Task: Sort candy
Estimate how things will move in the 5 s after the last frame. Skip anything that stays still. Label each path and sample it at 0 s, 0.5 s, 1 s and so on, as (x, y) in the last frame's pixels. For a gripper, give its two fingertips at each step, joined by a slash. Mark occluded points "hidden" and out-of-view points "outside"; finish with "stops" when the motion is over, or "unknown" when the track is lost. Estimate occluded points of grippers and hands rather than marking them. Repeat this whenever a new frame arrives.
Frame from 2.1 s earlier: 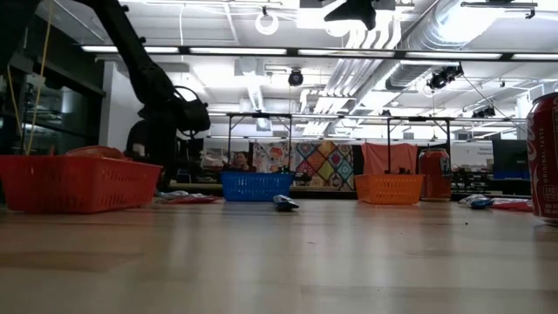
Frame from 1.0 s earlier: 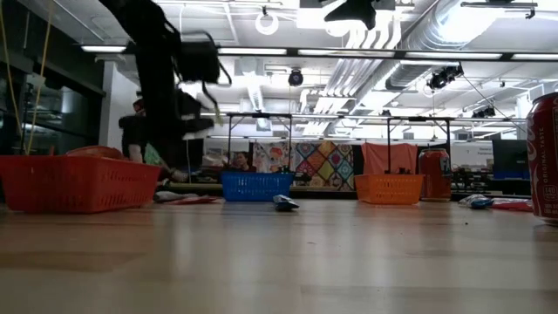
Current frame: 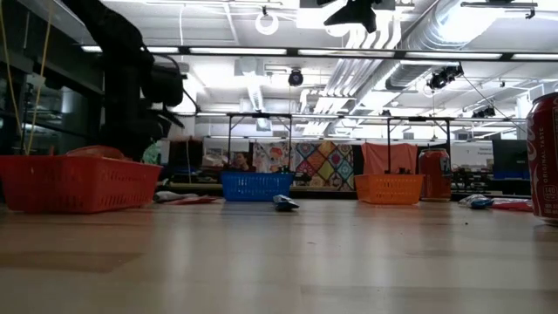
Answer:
silver-blue wrapped candy bar: hidden hidden hidden (250, 58) (256, 129) (260, 172) hidden hidden hidden hidden hidden
silver-blue wrapped candy bar: (170, 196) (170, 196) (170, 196) (170, 196) (170, 196) (170, 196) (170, 196) (170, 196) (170, 196) (171, 195) (182, 140)
robot's left gripper: (118, 182)/(131, 182) (117, 204)/(125, 207) (203, 114)/(203, 114) (255, 45)/(255, 45) (263, 147)/(263, 147) (263, 169)/(266, 168) (255, 163)/(268, 159) (194, 162)/(207, 156) (155, 193)/(169, 191) (146, 201)/(154, 201) (173, 146)/(173, 146)

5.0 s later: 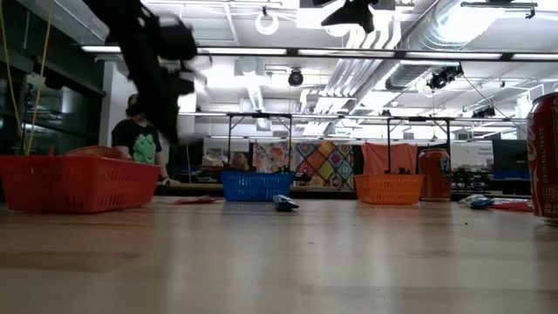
silver-blue wrapped candy bar: (182, 140) (237, 84) (259, 95) (253, 165) hidden hidden hidden hidden hidden hidden hidden
robot's left gripper: (173, 146)/(173, 146) (240, 66)/(240, 66) (247, 103)/(247, 103) (249, 176)/(249, 176) (244, 182)/(248, 183) (242, 124)/(252, 117) (233, 64)/(238, 45) (209, 41)/(215, 21) (195, 23)/(201, 6) (192, 32)/(199, 17) (191, 33)/(198, 18)
robot's right gripper: (315, 5)/(321, 24) (315, 5)/(321, 24) (315, 8)/(322, 26) (315, 8)/(322, 26) (315, 8)/(322, 27) (316, 9)/(323, 27) (322, 17)/(330, 37) (300, 82)/(315, 100) (286, 180)/(312, 189) (278, 191)/(306, 200) (276, 204)/(303, 211)

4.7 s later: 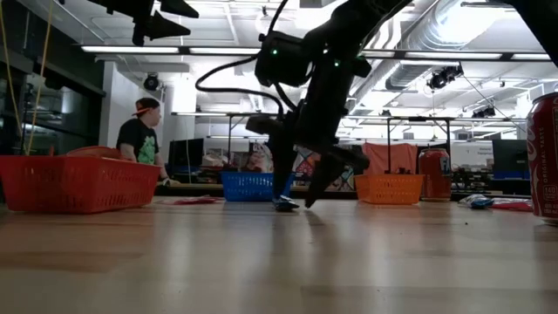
blue wrapped candy bar: (285, 203) (289, 202) (330, 155) (371, 108) (291, 82) (256, 112) (271, 181) hidden hidden hidden hidden
robot's right gripper: (277, 200)/(306, 207) (295, 211)/(307, 212) (359, 148)/(359, 148) (376, 115)/(376, 115) (291, 91)/(291, 91) (263, 121)/(263, 121) (267, 180)/(267, 180) (262, 178)/(267, 179) (267, 136)/(277, 141) (309, 105)/(315, 113) (357, 100)/(364, 108)

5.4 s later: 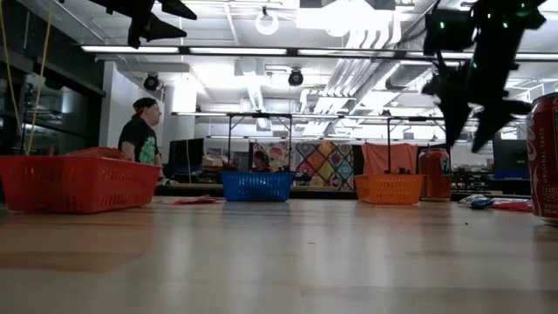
blue wrapped candy bar: (476, 201) (477, 201) (477, 179) (459, 122) (370, 56) (295, 16) (276, 15) (262, 29) (250, 46) (238, 63) (251, 140)
robot's left gripper: (187, 35)/(196, 20) (187, 35)/(196, 20) (187, 35)/(196, 20) (187, 35)/(196, 20) (187, 35)/(196, 20) (235, 21)/(238, 1) (262, 11)/outside (274, 8)/outside (270, 10)/(270, 10) (242, 55)/(242, 55) (258, 145)/(258, 145)
robot's right gripper: (451, 150)/(475, 155) (460, 197)/(485, 194) (472, 209)/(482, 207) (459, 124)/(459, 124) (383, 56)/(383, 56) (286, 13)/(286, 14) (271, 10)/(271, 10) (271, 13)/(271, 14) (279, 14)/(282, 26) (346, 33)/(353, 47) (346, 38)/(354, 52)

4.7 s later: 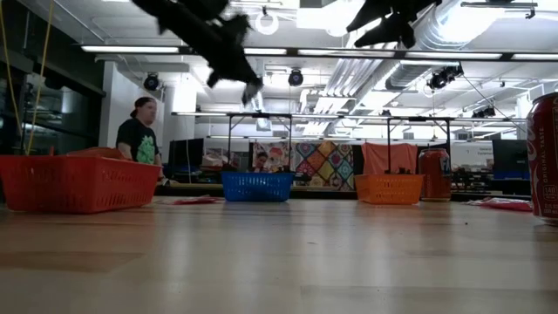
blue wrapped candy bar: (251, 91) (251, 173) hidden hidden hidden hidden hidden hidden hidden hidden hidden
robot's left gripper: (258, 84)/(258, 84) (252, 174)/(252, 174) (248, 184)/(252, 185) (247, 129)/(258, 124) (257, 52)/(265, 38) (260, 47)/(268, 33) (259, 48)/(267, 33) (259, 48)/(267, 33) (258, 45)/(266, 30) (255, 16)/(260, 1) (287, 18)/outside
robot's right gripper: (347, 31)/(355, 45) (345, 41)/(353, 55) (344, 46)/(352, 59) (344, 46)/(353, 60) outside/(432, 30) outside outside outside outside (537, 24)/(537, 24) (348, 41)/(349, 41)

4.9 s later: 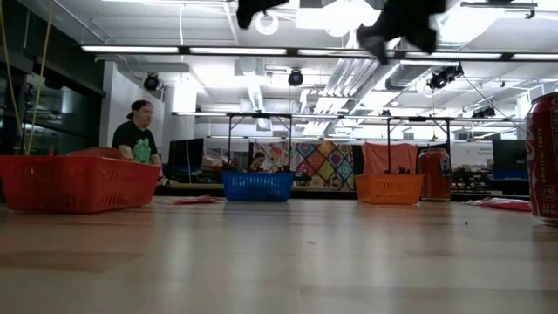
silver wrapped candy bar: (371, 44) (328, 30) (284, 16) (273, 19) (257, 46) (250, 92) (245, 151) hidden hidden hidden hidden
robot's left gripper: outside (269, 41)/(273, 17) (275, 26)/(278, 4) (280, 26)/(281, 16) (246, 51)/(247, 50) (235, 75)/(235, 75) (246, 170)/(246, 170) (250, 185)/(256, 183) (246, 129)/(259, 117) (246, 59)/(255, 40) (244, 62)/(252, 43)
robot's right gripper: (368, 42)/(369, 42) (294, 17)/(294, 17) (278, 9)/(278, 9) (277, 5)/(277, 7) (302, 10)/(310, 21) (326, 15)/(337, 24) (326, 16)/(337, 26) (326, 18)/(338, 29) (333, 8)/(343, 22) outside/(450, 13) outside

